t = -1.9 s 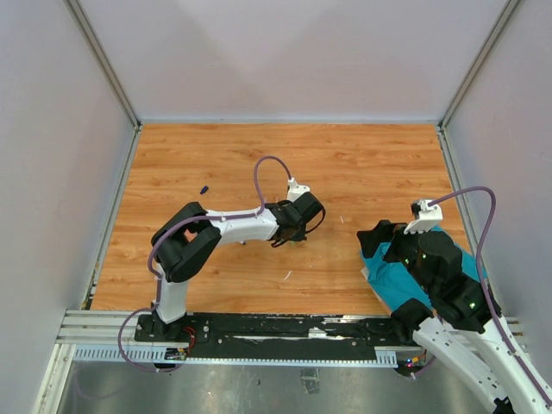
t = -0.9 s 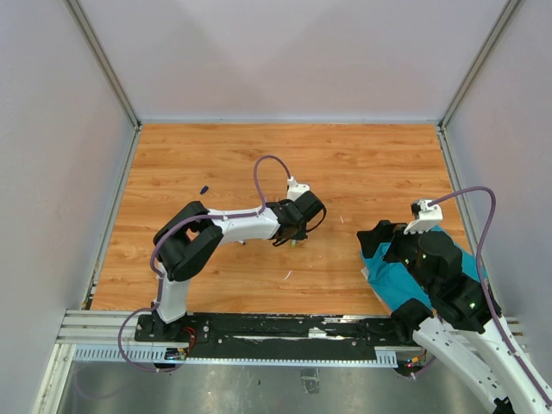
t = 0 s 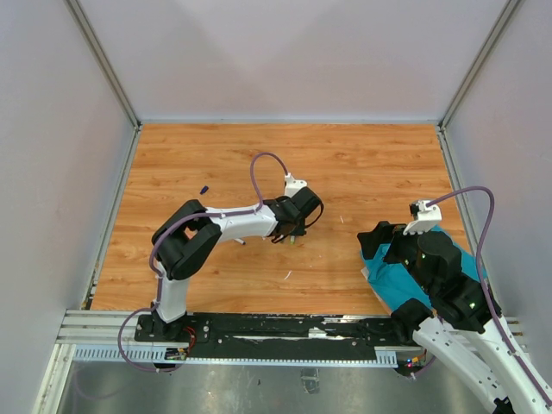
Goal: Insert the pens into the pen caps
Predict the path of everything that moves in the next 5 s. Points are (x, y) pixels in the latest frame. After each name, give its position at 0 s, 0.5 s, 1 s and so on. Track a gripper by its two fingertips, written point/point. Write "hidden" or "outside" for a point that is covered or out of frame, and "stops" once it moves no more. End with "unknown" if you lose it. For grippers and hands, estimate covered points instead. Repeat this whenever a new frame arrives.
robot's left gripper: (292, 227)/(298, 228) (288, 206)/(294, 206) (246, 217)/(253, 216) (227, 227)/(235, 224) (209, 202)/(221, 198) (199, 186)/(214, 183) (198, 186)/(211, 184) (201, 184)/(212, 184) (201, 188)/(211, 188) (205, 189)/(207, 189) (217, 189)/(220, 189)
robot's right gripper: (360, 233)/(392, 231) (359, 233)/(391, 232) (356, 231)/(387, 230) (355, 232)/(386, 231) (353, 236)/(384, 234) (349, 244)/(379, 240) (345, 248)/(375, 244) stops

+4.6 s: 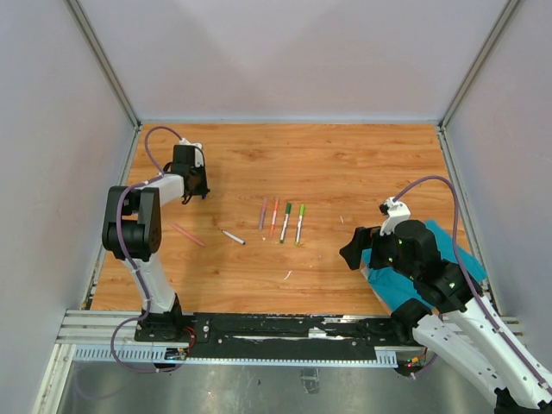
robot's left gripper: (204, 191)/(207, 190) (229, 193)/(231, 193) (279, 239)/(281, 240) (295, 265)/(298, 265) (287, 265)/(291, 265) (280, 254)/(290, 255) (243, 239)/(257, 234) (227, 236)/(244, 227) (229, 238)/(242, 231) (231, 240)/(237, 237) (234, 238)/(234, 238)
robot's right gripper: (342, 250)/(371, 244) (342, 249)/(371, 244) (346, 245)/(375, 242) (355, 242)/(386, 241) (355, 242)/(386, 241) (356, 242)/(386, 241) (355, 242)/(385, 242) (354, 244)/(384, 243) stops

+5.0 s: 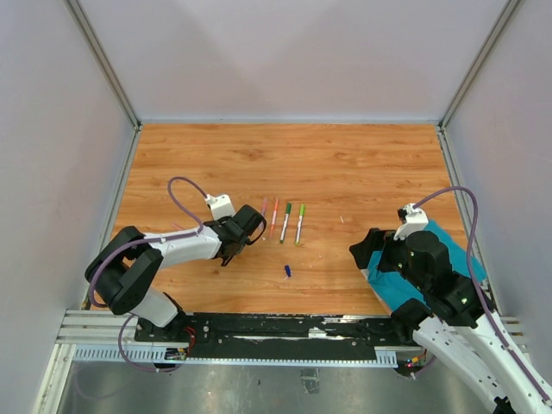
white pen: hidden hidden hidden (278, 239) (301, 246) (303, 246) (304, 244) (304, 241) (297, 239) (282, 232) (256, 220)
robot's left gripper: (234, 238)/(234, 238) (236, 243)/(236, 243) (250, 242)/(250, 242) (275, 240)/(275, 240) (300, 247)/(300, 247) (304, 247)/(304, 247) (301, 245)/(305, 247) (306, 249)/(306, 250) (300, 249)/(301, 249) (286, 240)/(286, 240) (258, 226)/(258, 226)
robot's right gripper: (352, 246)/(382, 245) (351, 247)/(380, 245) (341, 244)/(368, 244) (319, 238)/(333, 241) (304, 237)/(312, 240) (305, 236)/(309, 238) (305, 237)/(306, 237) (305, 236)/(306, 237) (305, 237)/(314, 237) (325, 245)/(343, 242) (326, 253)/(345, 248)

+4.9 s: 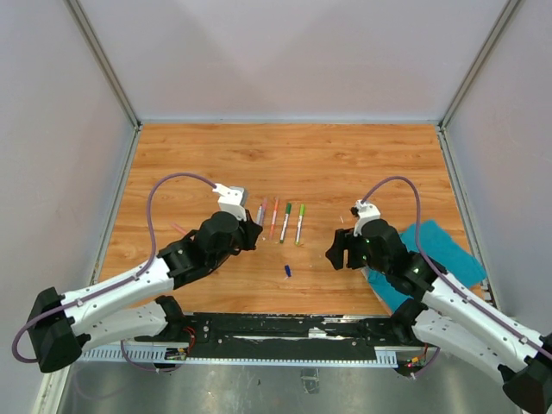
white pen: (258, 220) (244, 223) (236, 223) (234, 227) (233, 227) (233, 228) (230, 227) (225, 224) (226, 224) (242, 227) (261, 232)
robot's left gripper: (260, 227)/(260, 227) (244, 228)/(244, 228) (238, 230)/(238, 230) (236, 233)/(237, 233) (235, 234)/(236, 234) (235, 234)/(235, 234) (232, 233)/(233, 233) (228, 231)/(229, 231) (229, 230)/(229, 230) (233, 230)/(234, 230) (252, 228)/(252, 228)
robot's right gripper: (327, 253)/(347, 248) (300, 268)/(317, 259) (282, 269)/(299, 260) (282, 271)/(296, 264) (282, 271)/(291, 266) (284, 272)/(290, 269) (285, 271)/(287, 270) (286, 267)/(288, 265) (303, 243)/(305, 242) (326, 232)/(328, 232) (323, 234)/(325, 233)

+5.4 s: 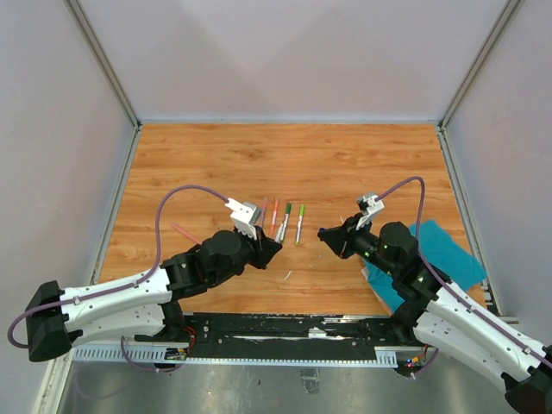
blue pen cap: (322, 231) (323, 217) (323, 203) (311, 205) (308, 209) (306, 212) (303, 215) (302, 217) (302, 220) stops
white pen: (278, 236) (285, 233) (291, 235) (296, 235) stops
robot's left gripper: (280, 243)/(280, 244) (289, 238)/(289, 238) (295, 244)/(296, 244) (299, 244)/(299, 245) (299, 244)/(300, 245) (300, 245)/(300, 245) (300, 245)/(300, 245) (300, 245)/(300, 245) (300, 245)/(300, 245) (300, 247)/(300, 247) (298, 250)/(299, 250)
robot's right gripper: (321, 231)/(323, 230) (321, 217)/(323, 216) (321, 200)/(322, 199) (310, 203)/(310, 202) (307, 207)/(308, 206) (306, 209)/(307, 208) (303, 211)/(304, 211) (302, 214)/(302, 213) (302, 217)/(302, 216) (300, 223)/(301, 222) (299, 229)/(301, 227)

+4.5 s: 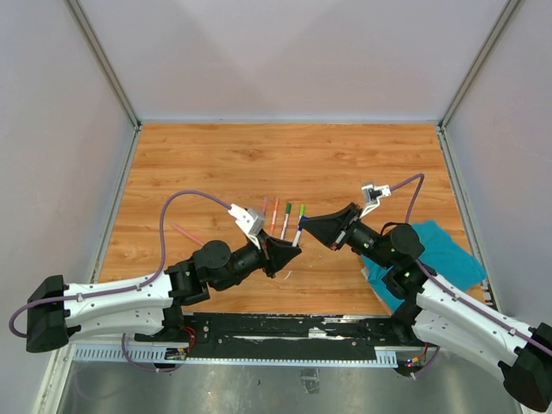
blue pen cap: (301, 223) (300, 223) (299, 222) (298, 222) (298, 223) (298, 224) (300, 230) (299, 237) (293, 247) (295, 246) (296, 222)
white pen: (297, 236) (296, 236) (295, 235) (294, 235) (294, 235) (295, 235) (296, 243) (295, 249) (289, 258) (291, 258) (293, 235)
robot's left gripper: (300, 247)/(300, 247) (299, 250)/(299, 251) (296, 244)/(297, 244) (297, 244)/(297, 244) (297, 244)/(297, 245) (297, 245)/(297, 245) (297, 251)/(298, 251) (295, 258)/(296, 258) (291, 265)/(291, 265) (292, 266)/(293, 266) (298, 245)/(298, 245)
robot's right gripper: (300, 222)/(301, 222) (300, 228)/(301, 226) (298, 243)/(306, 233) (303, 219)/(316, 211) (291, 215)/(303, 210) (294, 215)/(297, 214) (297, 225)/(299, 224) (294, 235)/(296, 234) (288, 244)/(290, 243) (290, 243)/(293, 242) (299, 233)/(307, 225)

